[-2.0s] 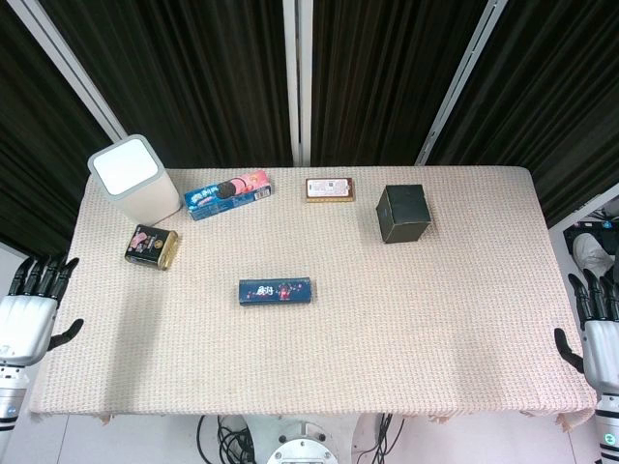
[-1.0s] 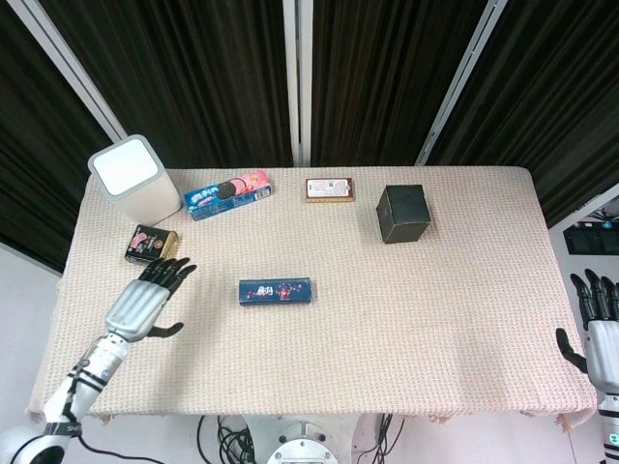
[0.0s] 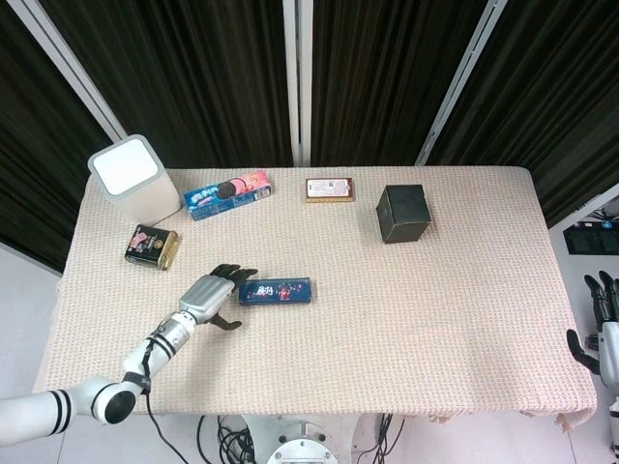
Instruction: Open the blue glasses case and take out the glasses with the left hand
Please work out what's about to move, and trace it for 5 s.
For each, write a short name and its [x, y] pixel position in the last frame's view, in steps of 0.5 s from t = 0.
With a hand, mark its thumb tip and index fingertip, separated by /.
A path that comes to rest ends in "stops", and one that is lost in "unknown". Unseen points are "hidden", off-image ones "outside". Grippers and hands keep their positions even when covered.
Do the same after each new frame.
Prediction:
left robot hand: [241, 323]/[257, 271] [242, 325]/[257, 273] [247, 317]/[260, 264] [255, 312]/[267, 264] [259, 310]/[272, 263] [259, 307]/[272, 261] [258, 307]/[270, 262] [256, 308]/[268, 261] [253, 308]/[266, 262] [261, 301]/[266, 262] [263, 295]/[266, 264]

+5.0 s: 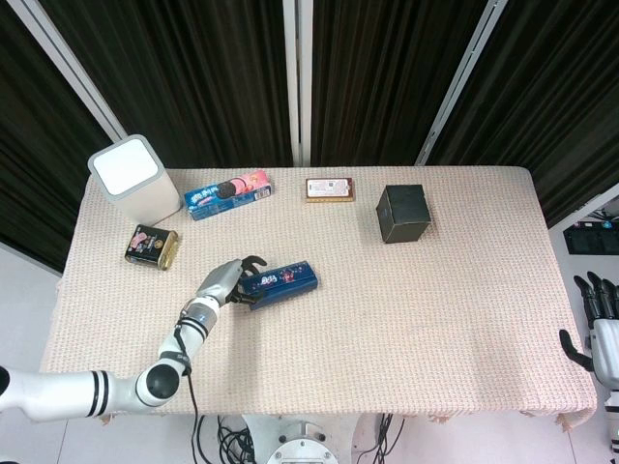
blue glasses case: [280, 286] [277, 287] [273, 283] [273, 275] [273, 275] [273, 275] [273, 274] [267, 269] [258, 266] [249, 264] [236, 266]
wire-framed glasses: hidden [280, 292] [276, 289] [277, 287] [277, 287] [277, 287] [277, 286] [275, 279] [268, 274] [260, 269] [249, 264]
left robot hand: [263, 295]/[266, 264] [258, 296]/[261, 263] [255, 291]/[258, 256] [262, 284]/[267, 246] [273, 305]/[294, 274] [275, 320]/[297, 296] [280, 315]/[303, 291] [282, 303]/[301, 279] [288, 288]/[296, 266] [281, 271]/[286, 246] [264, 258]/[262, 233]

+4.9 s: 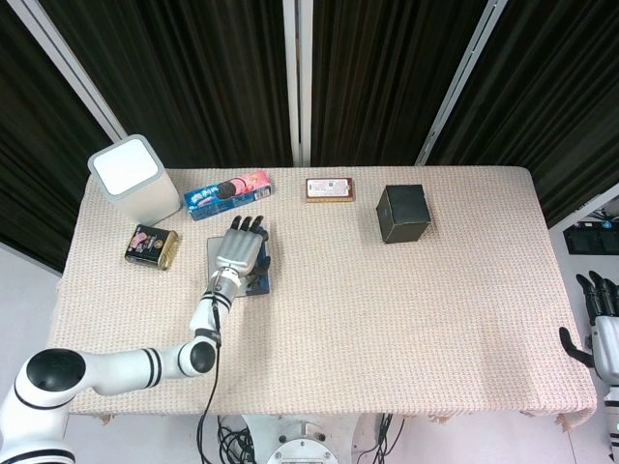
blue glasses case: [238, 265] [230, 270] [228, 284] [230, 295] [233, 304] stops
wire-framed glasses: [251, 265] [241, 262] [234, 271] [232, 281] [231, 289] stops
left robot hand: [269, 257]/[267, 235] [247, 259]/[244, 227] [239, 252]/[232, 235] [231, 263]/[222, 243] [226, 271]/[217, 251] [228, 281]/[228, 249] [231, 294]/[232, 270] [240, 285]/[230, 269] [238, 284]/[229, 272] stops
right robot hand: [563, 328]/[577, 275] [561, 327]/[575, 274] [558, 327]/[573, 273] stops

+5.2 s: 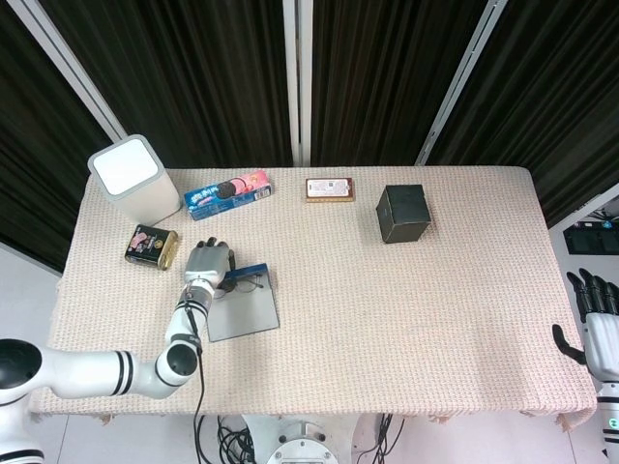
blue glasses case: [239, 302] [242, 292] [240, 291] stops
wire-framed glasses: [235, 287] [240, 276] [237, 297] [232, 305] [231, 304] [231, 304] [231, 304] [231, 303] [232, 307] [236, 314] [248, 342]
left robot hand: [236, 280]/[234, 270] [240, 272]/[240, 259] [238, 273]/[240, 258] [238, 271]/[239, 257] [235, 273]/[242, 228] [230, 304]/[236, 275] [221, 309]/[226, 284] [227, 310]/[231, 291] [230, 312]/[229, 304] [234, 319]/[233, 313] [246, 345]/[248, 336]

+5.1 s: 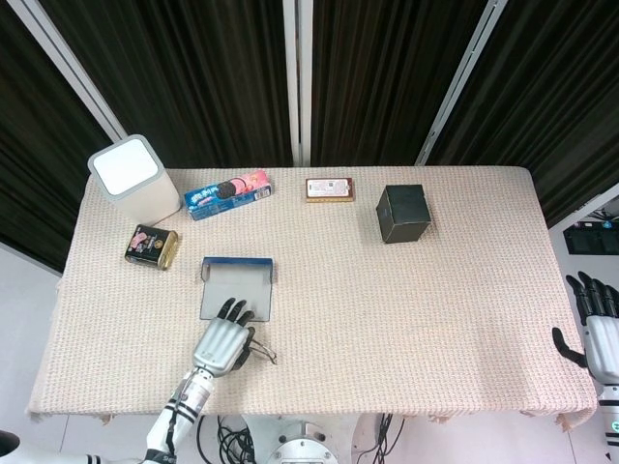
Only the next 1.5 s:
wire-framed glasses: [251, 347] [261, 337] stops
left robot hand: [249, 350]/[251, 340] [254, 358]/[275, 305] [232, 327]/[248, 271] [113, 297]/[105, 232]

